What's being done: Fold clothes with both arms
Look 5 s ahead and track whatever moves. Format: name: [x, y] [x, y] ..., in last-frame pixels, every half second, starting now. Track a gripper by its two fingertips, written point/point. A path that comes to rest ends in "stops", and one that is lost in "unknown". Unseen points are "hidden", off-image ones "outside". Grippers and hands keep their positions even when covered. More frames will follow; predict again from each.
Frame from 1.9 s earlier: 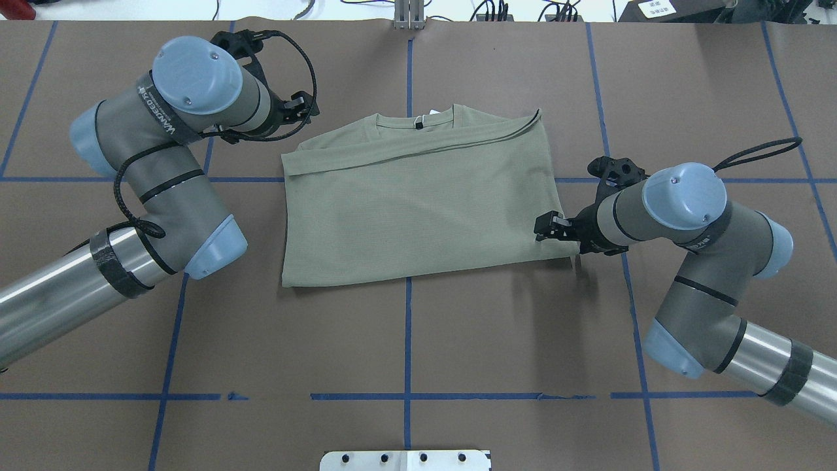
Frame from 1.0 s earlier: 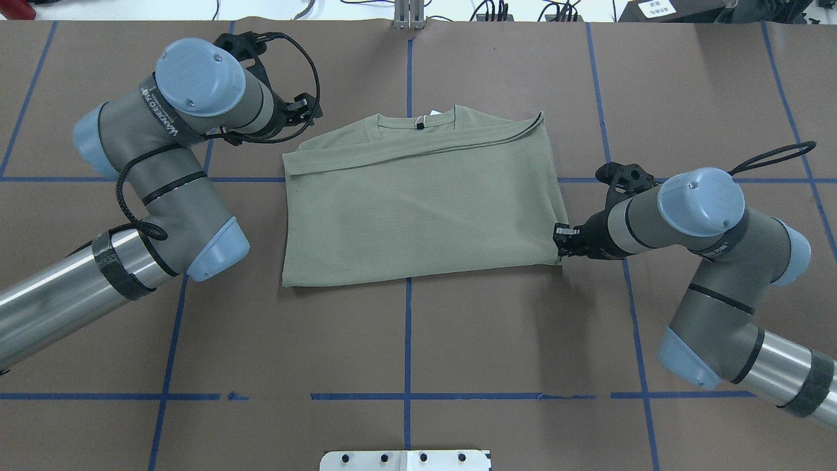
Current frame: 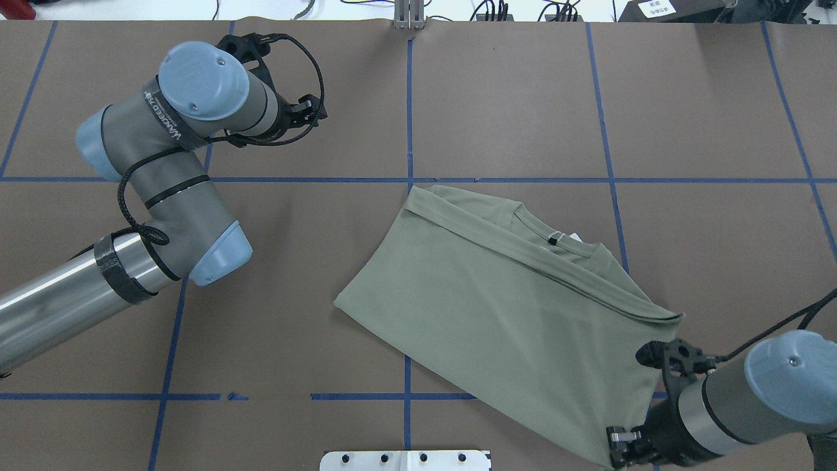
olive green T-shirt: [518, 321] [520, 323] [521, 325] [522, 326] [522, 326] [522, 326] [520, 324] [518, 322] [516, 320] [490, 292] [459, 259]
robot's left gripper: [267, 137]/[314, 122] [276, 144]/[323, 128] [304, 193]/[350, 176] [336, 290]/[380, 265] [341, 326]/[383, 299] [340, 313]/[377, 288] [344, 308]/[370, 289] [358, 300]/[361, 298] [357, 274]/[360, 271] [333, 200]/[336, 198] [323, 130]/[326, 128]
robot's right gripper: [611, 449]/[614, 450] outside [583, 392]/[636, 410] [592, 302]/[640, 327] [591, 296]/[639, 321] [591, 295]/[639, 321] [592, 295]/[640, 320] [593, 293]/[640, 319] [594, 292]/[641, 317] [594, 288]/[641, 314] [580, 281]/[626, 307]

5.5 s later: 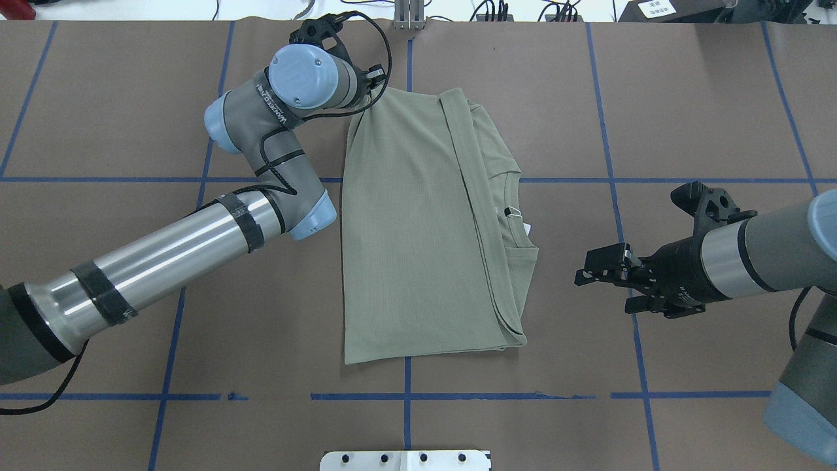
robot's left gripper: [363, 91]/[366, 89] [361, 81]/[374, 76] [336, 71]/[378, 57] [288, 97]/[335, 85] [270, 135]/[321, 123] [264, 145]/[315, 133] [264, 146]/[315, 134] [261, 148]/[312, 136] [263, 152]/[313, 140] [266, 158]/[316, 146] [268, 158]/[318, 146]
robot's right gripper: [577, 280]/[623, 305] [573, 276]/[619, 302] [566, 266]/[612, 287] [540, 281]/[591, 283] [494, 296]/[547, 290] [484, 305]/[535, 299] [478, 315]/[528, 305] [482, 317]/[531, 304] [489, 320]/[537, 306] [493, 321]/[541, 307] [502, 322]/[549, 306]

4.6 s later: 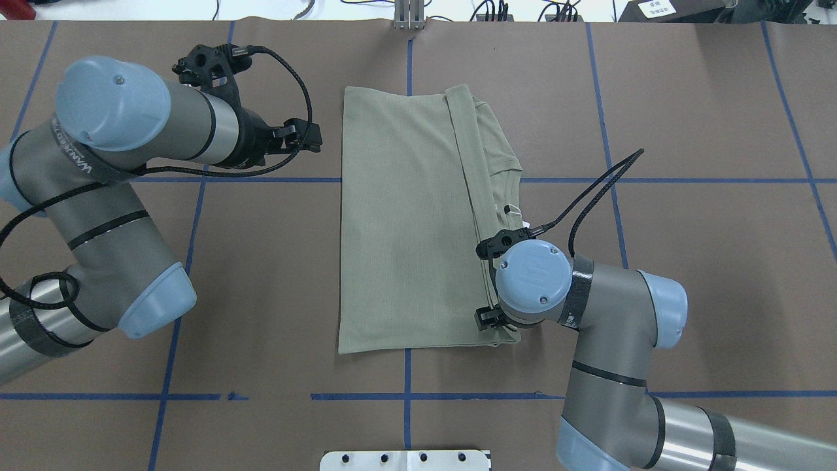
robot's left gripper: [266, 158]/[317, 146] [268, 158]/[319, 146] [274, 159]/[324, 146] [280, 164]/[330, 151] stops
robot's right gripper: [496, 321]/[543, 307] [505, 322]/[552, 306] [517, 320]/[564, 305] [529, 306]/[578, 294] [504, 278]/[553, 265] [491, 269]/[538, 255] [496, 271]/[542, 257] [503, 271]/[549, 256] [528, 263]/[573, 247] [526, 245]/[572, 231] [499, 230]/[543, 216]

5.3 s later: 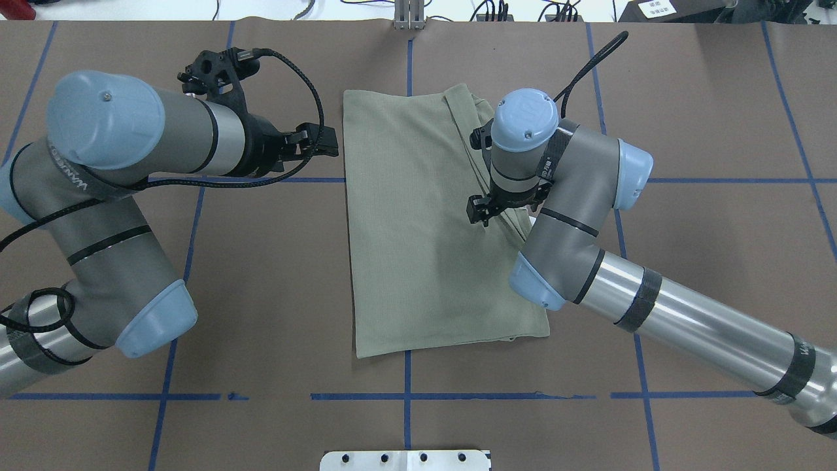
robot's right gripper: [486, 223]/[530, 209] [490, 223]/[534, 209] [499, 222]/[542, 207] [506, 222]/[548, 207] [514, 210]/[557, 196] [529, 206]/[572, 191] [527, 186]/[571, 173] [491, 165]/[534, 151] [482, 173]/[523, 158] [484, 174]/[524, 159] [496, 165]/[537, 150]

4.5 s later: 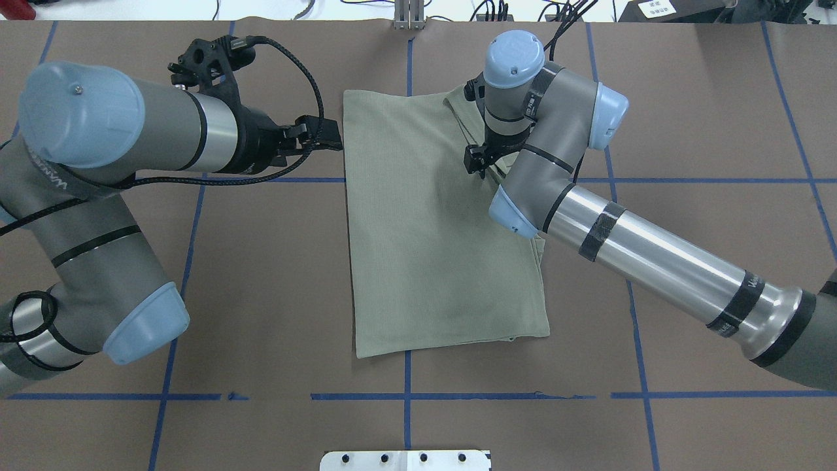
robot's right gripper: [484, 174]/[524, 159] [496, 165]/[537, 150] [515, 150]/[556, 135] [495, 125]/[537, 110] [454, 110]/[494, 94] [448, 115]/[484, 99] [455, 115]/[488, 100] [461, 114]/[491, 100] [479, 100]/[507, 87] [496, 83]/[527, 69] [511, 97]/[555, 82]

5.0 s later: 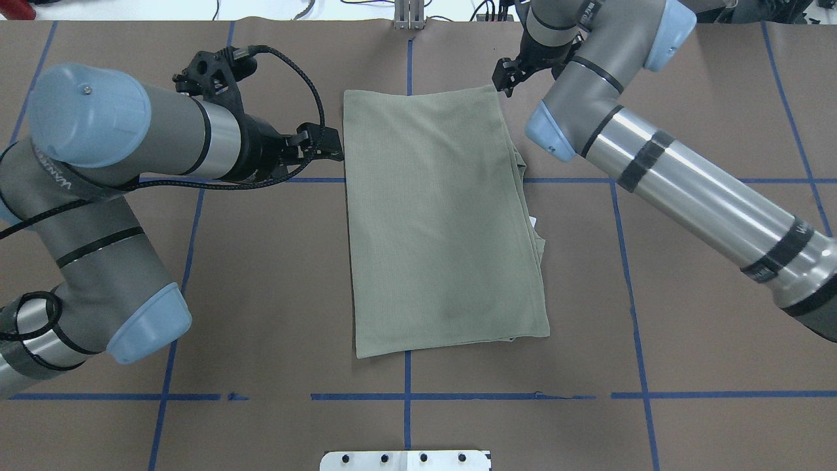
robot's left gripper: [292, 180]/[341, 161] [331, 290]/[377, 264] [339, 337]/[383, 311] [348, 335]/[385, 314] [348, 335]/[380, 317] [354, 335]/[384, 318] [358, 335]/[386, 319] [357, 337]/[384, 322] [355, 340]/[383, 324] [353, 342]/[384, 325] [367, 337]/[375, 332]
robot's right gripper: [513, 102]/[558, 87] [544, 183]/[593, 177] [557, 227]/[608, 226] stops

